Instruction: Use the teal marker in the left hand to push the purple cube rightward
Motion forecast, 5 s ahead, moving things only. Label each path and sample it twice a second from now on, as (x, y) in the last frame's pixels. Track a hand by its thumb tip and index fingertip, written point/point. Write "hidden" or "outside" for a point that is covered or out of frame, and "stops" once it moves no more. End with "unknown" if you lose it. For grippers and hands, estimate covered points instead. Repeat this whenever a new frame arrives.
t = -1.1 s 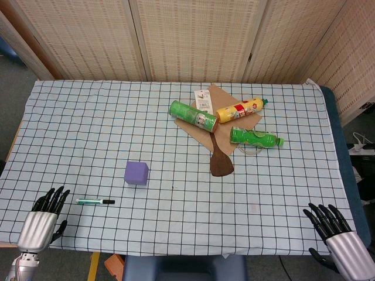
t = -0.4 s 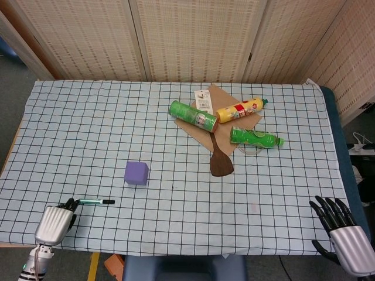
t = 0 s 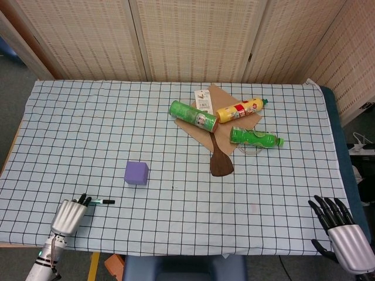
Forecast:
teal marker with black cap: (96, 201) (96, 201) (95, 202) (96, 197) (88, 181) (96, 173) (110, 170) (130, 172) (154, 177) (177, 183) (181, 185)
purple cube: (137, 173) (137, 173) (137, 173) (137, 173) (137, 173) (137, 173) (141, 174) (157, 177) (181, 184) (204, 191) (218, 198)
left robot hand: (84, 208)/(90, 198) (84, 204)/(91, 193) (84, 204)/(90, 194) (85, 200)/(89, 191) (78, 187)/(79, 177) (84, 177)/(88, 166) (100, 174)/(105, 164) (120, 174)/(125, 165) (145, 178)/(151, 170) (168, 185)/(174, 177) (173, 187)/(179, 179)
right robot hand: (312, 240)/(309, 201) (313, 238)/(309, 199) (314, 237)/(311, 198) (315, 237)/(312, 198) (315, 235)/(312, 197) (313, 235)/(311, 196) (316, 234)/(314, 195) (318, 235)/(318, 196) (324, 238)/(325, 197) (333, 240)/(337, 198) (338, 242)/(343, 200)

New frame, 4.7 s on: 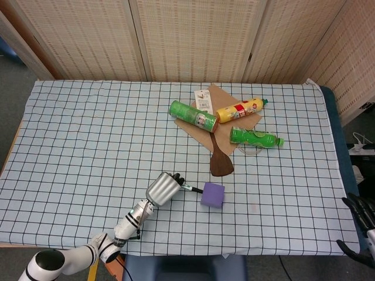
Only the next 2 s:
teal marker with black cap: (186, 187) (178, 184) (149, 180) (110, 181) (105, 184)
purple cube: (213, 195) (221, 200) (227, 203) stops
left robot hand: (178, 188)/(183, 180) (170, 186)/(176, 178) (140, 183)/(145, 174) (100, 183)/(104, 174) (97, 187)/(101, 177)
right robot hand: (337, 241)/(343, 198) (339, 243)/(344, 201) (336, 245)/(340, 203) (329, 246)/(331, 205) (327, 246)/(328, 205)

